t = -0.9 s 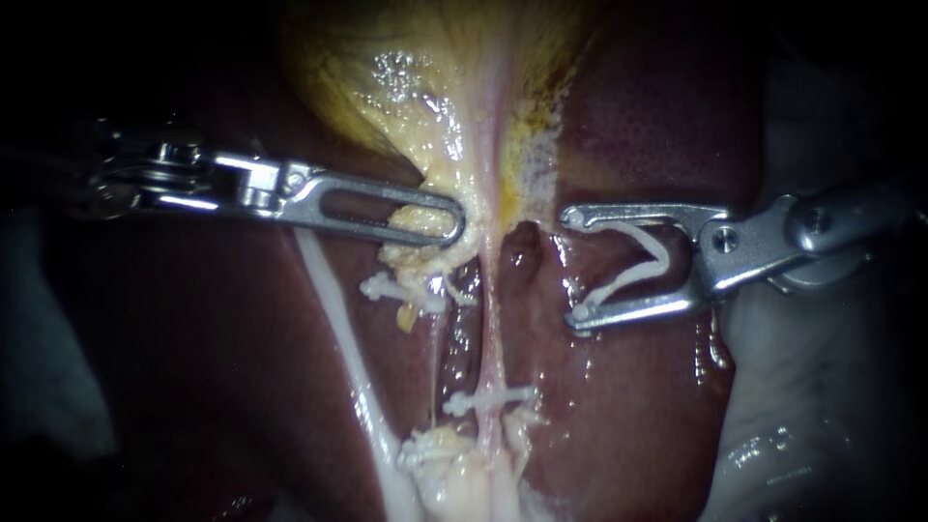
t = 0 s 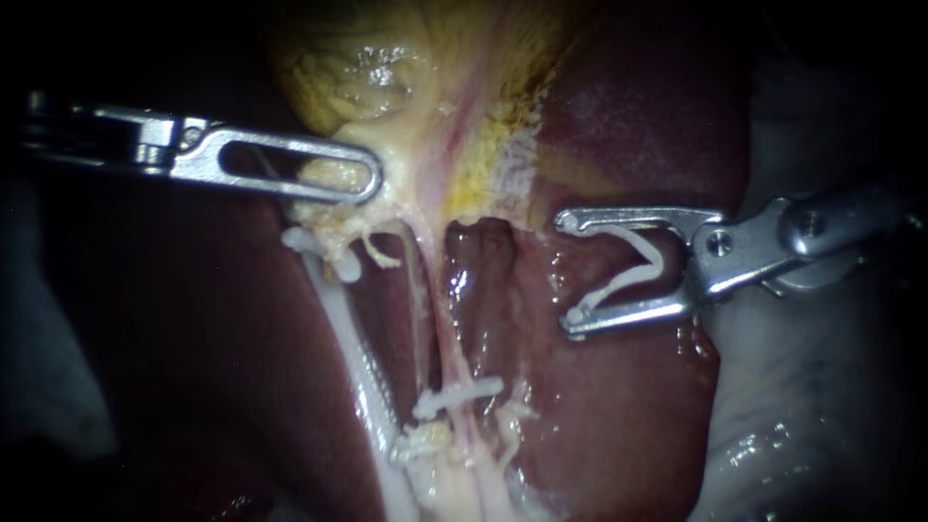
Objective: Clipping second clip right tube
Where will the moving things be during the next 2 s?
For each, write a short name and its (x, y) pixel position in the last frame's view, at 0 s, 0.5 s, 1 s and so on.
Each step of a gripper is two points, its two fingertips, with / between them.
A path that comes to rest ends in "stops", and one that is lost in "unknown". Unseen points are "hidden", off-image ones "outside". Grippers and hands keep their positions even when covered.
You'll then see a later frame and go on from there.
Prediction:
white surgical clip: (621, 270) (565, 309) (509, 349) (477, 375) (451, 397)
right gripper: (558, 222)/(564, 329) (511, 266)/(505, 365) (465, 310)/(447, 402) (429, 341)/(418, 425) (397, 368)/(396, 445)

